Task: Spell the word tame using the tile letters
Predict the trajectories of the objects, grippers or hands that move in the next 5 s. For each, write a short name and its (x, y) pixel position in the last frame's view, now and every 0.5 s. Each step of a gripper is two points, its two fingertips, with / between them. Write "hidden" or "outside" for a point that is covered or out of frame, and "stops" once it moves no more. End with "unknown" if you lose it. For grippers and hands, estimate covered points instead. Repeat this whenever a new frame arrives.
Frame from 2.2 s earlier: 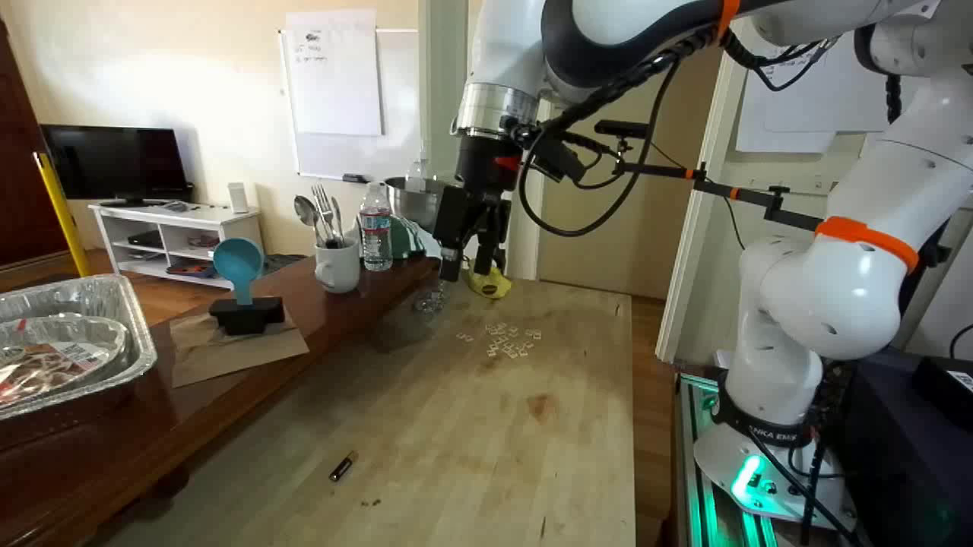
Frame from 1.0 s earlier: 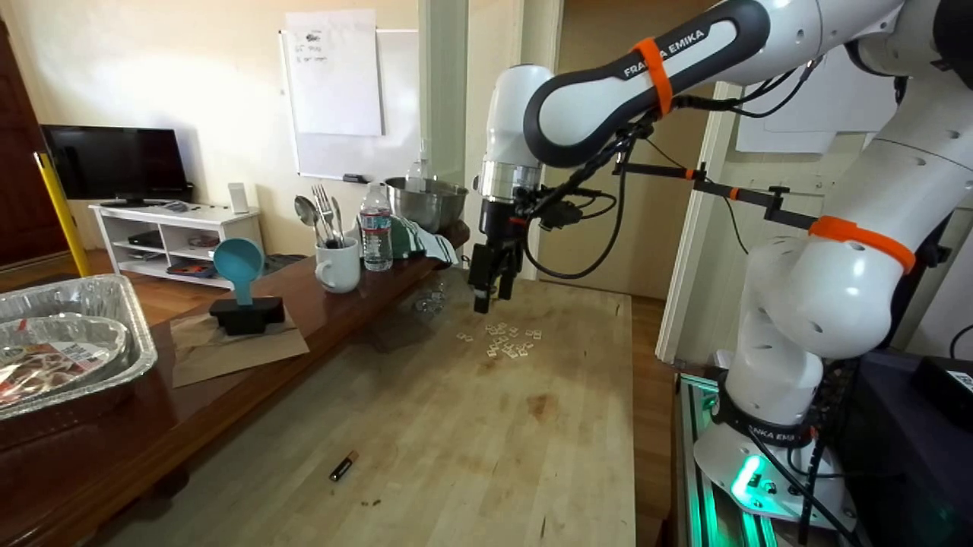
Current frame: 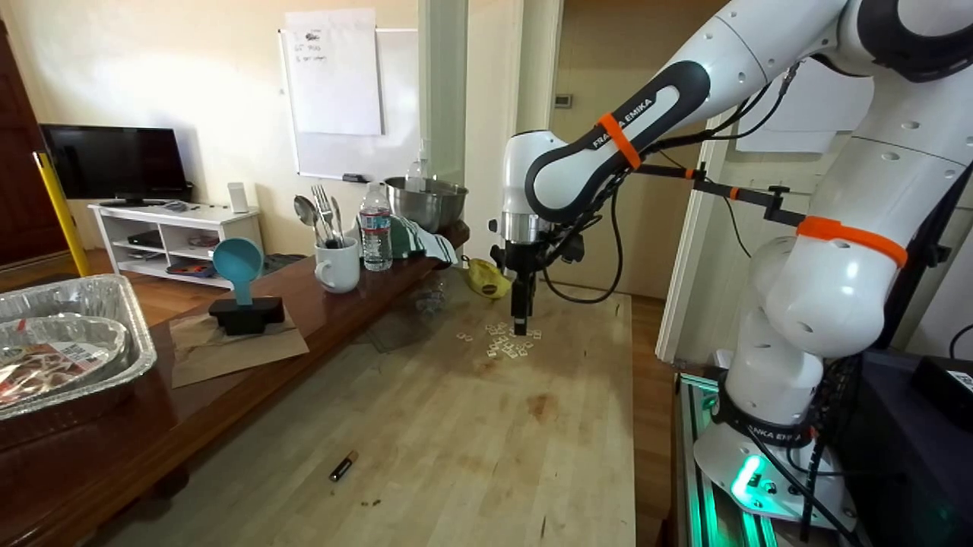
white letter tile: (491, 352) (491, 352) (491, 352) (491, 352) (491, 352) (491, 353) (482, 359) (476, 362) stops
gripper: (527, 316)/(522, 334) (528, 318)/(528, 340) (517, 335)/(518, 347) (504, 343)/(504, 343) (498, 346)/(498, 346) (495, 349)/(495, 350) (486, 355)/(486, 355) (479, 360)/(479, 360) (477, 348)/(477, 349) (493, 337)/(493, 337) (502, 339)/(502, 339)

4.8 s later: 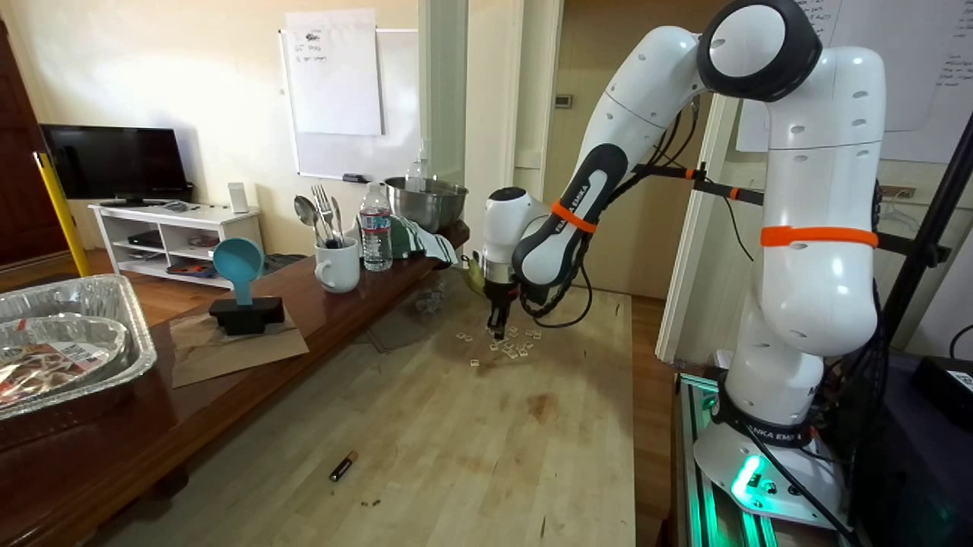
white letter tile: (494, 346) (494, 346) (494, 346) (493, 346) (490, 346) (481, 352) stops
gripper: (499, 337)/(499, 337) (504, 342)/(504, 342) (501, 341)/(501, 341) (500, 343)/(500, 344) (496, 343)/(496, 343) (488, 348)/(488, 348) (489, 354)/(488, 354) (488, 355)/(488, 355) (486, 354)/(486, 355) (480, 348)/(480, 348) (479, 349)/(479, 349)

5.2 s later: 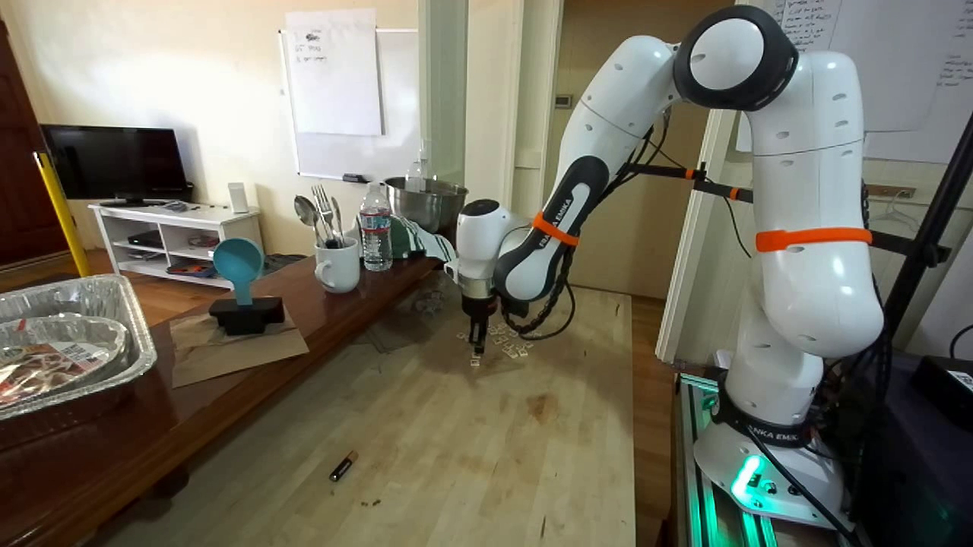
gripper: (479, 350)/(479, 351) (479, 352)/(479, 352) (477, 354)/(477, 354) (476, 355)/(476, 355) (473, 352)/(473, 352) (475, 331)/(475, 331) (501, 331)/(501, 331) (506, 330)/(506, 330) (504, 327)/(504, 327) (497, 334)/(497, 334) (493, 337)/(493, 337)

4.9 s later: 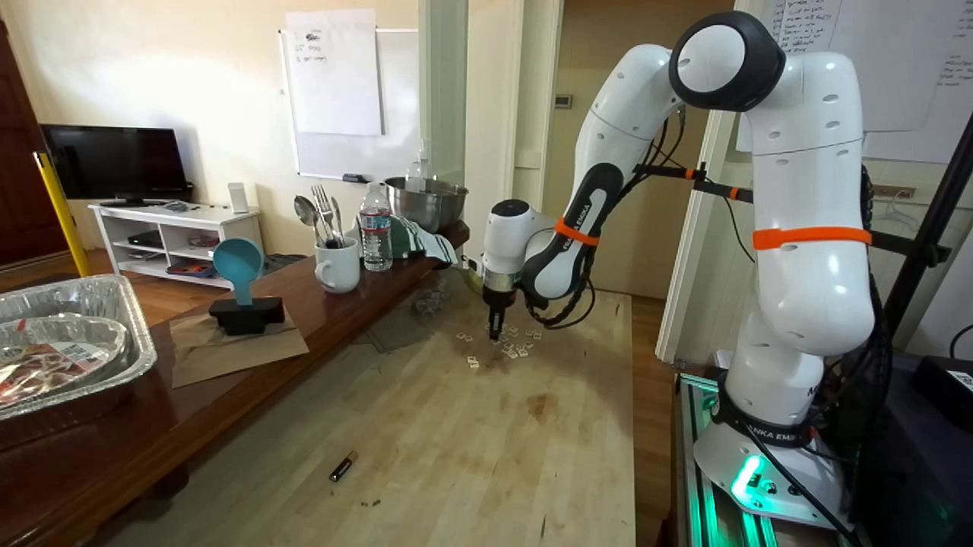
white letter tile: (494, 340) (491, 343) (485, 348) (480, 351) stops
gripper: (493, 337)/(493, 337) (490, 339)/(489, 339) (484, 343)/(484, 343) (480, 347)/(480, 347) (477, 349)/(477, 349) (475, 349)/(475, 349) (474, 349)/(474, 349) (474, 350)/(473, 350) (473, 350)/(473, 350) (470, 338)/(470, 338) (476, 325)/(476, 325)

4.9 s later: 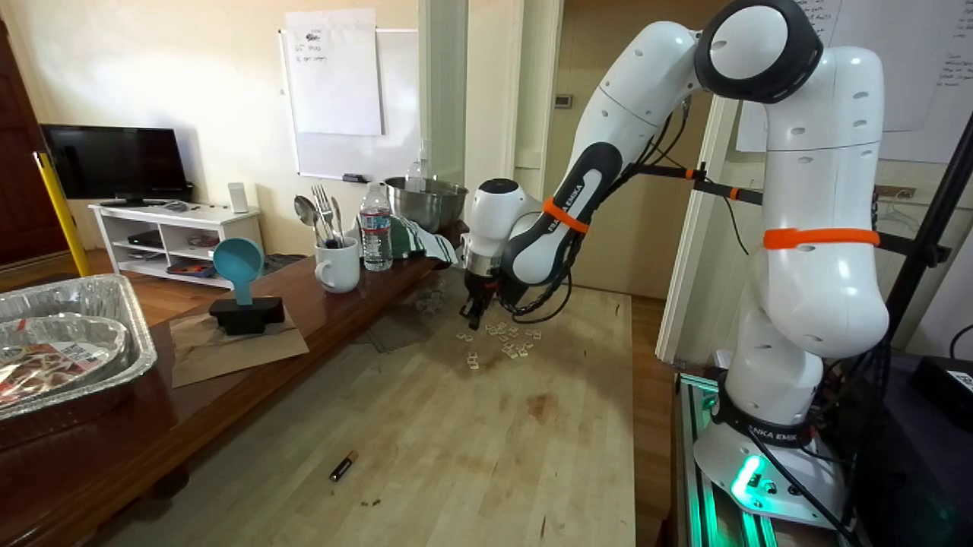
gripper: (474, 327)/(473, 328) (481, 320)/(481, 320) (475, 324)/(475, 324) (472, 330)/(472, 330) (470, 335)/(470, 336) (467, 338)/(467, 338) (468, 341)/(468, 342) (475, 344)/(475, 344) stops

